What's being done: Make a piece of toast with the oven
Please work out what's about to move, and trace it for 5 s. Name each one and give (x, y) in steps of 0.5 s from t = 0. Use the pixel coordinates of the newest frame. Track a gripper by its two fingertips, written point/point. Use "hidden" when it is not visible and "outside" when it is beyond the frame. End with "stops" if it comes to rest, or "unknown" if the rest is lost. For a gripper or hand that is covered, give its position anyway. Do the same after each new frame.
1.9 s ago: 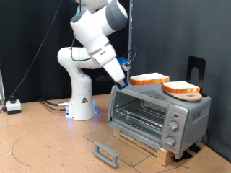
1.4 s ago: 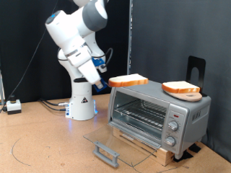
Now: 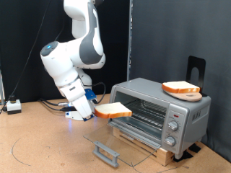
slice of bread: (113, 110) (129, 112) (141, 110) (148, 110) (145, 111) (143, 111) (143, 110) (147, 109) (148, 108) (144, 111) (144, 111)
black spatula with blue grip block: (88, 112) (106, 114) (120, 111) (127, 110) (124, 110) (120, 109) (119, 108) (124, 107) (126, 106) (112, 108) (106, 109)
gripper: (88, 117)/(85, 112) (106, 119)/(102, 114) (125, 116)/(120, 111) (128, 114)/(123, 111) (125, 114)/(119, 111) (119, 112)/(114, 110) (119, 112)/(113, 109) (129, 109)/(123, 107) (127, 110)/(121, 108) (113, 113)/(107, 110) (106, 115)/(100, 112)

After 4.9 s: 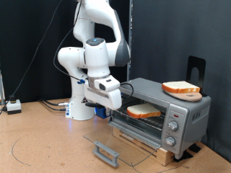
black spatula with blue grip block: (106, 110) (106, 109) (101, 98) (100, 90) (110, 84) (122, 81) (134, 79) (141, 79) stops
gripper: (107, 114)/(101, 111) (107, 114)/(102, 111) (102, 102)/(97, 99) (99, 96)/(94, 94) (111, 86)/(105, 84) (124, 83)/(118, 81) (137, 79)/(131, 77) (145, 82)/(140, 79) (148, 80)/(139, 77) (147, 72)/(135, 69) (143, 69)/(132, 67)

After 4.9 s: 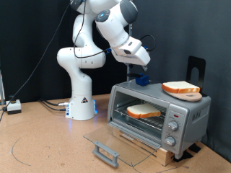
gripper: (144, 70)/(132, 67) (133, 72)/(122, 68) (116, 77)/(107, 73) (109, 79)/(100, 77) (116, 81)/(114, 70) (112, 82)/(114, 66) (96, 82)/(101, 63) (82, 92)/(88, 73) (82, 103)/(88, 84) (79, 115)/(86, 96) (79, 126)/(87, 107)

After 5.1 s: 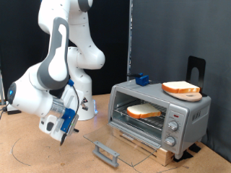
glass oven door with grey handle: (119, 145) (119, 145) (119, 145) (119, 145) (120, 139) (124, 129) (131, 122) (137, 115) (138, 114) stops
gripper: (78, 129)/(86, 110) (73, 138)/(82, 119) (76, 140)/(84, 122) (84, 139)/(92, 122) (92, 132)/(97, 115) (97, 113)/(98, 95) (105, 100)/(104, 81) (113, 92)/(113, 74) (117, 90)/(119, 73) (104, 97)/(109, 80) (101, 100)/(106, 82)

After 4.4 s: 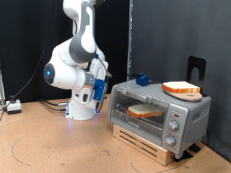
gripper: (106, 96)/(111, 79) (102, 98)/(107, 80) (99, 113)/(106, 94) (105, 116)/(112, 97) (113, 124)/(120, 103) (113, 125)/(117, 104) (121, 135)/(126, 114) (134, 143)/(139, 121) (140, 148)/(145, 126) (151, 157)/(155, 136) (160, 157)/(164, 136)

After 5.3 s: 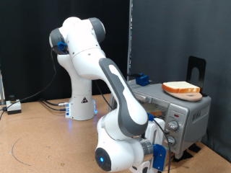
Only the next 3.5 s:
gripper: (163, 155)/(167, 134) (165, 152)/(169, 135) (167, 145)/(168, 140) (168, 143)/(169, 141) (169, 143)/(168, 141) (169, 144)/(168, 141) (168, 146)/(168, 143) (163, 153)/(164, 136)

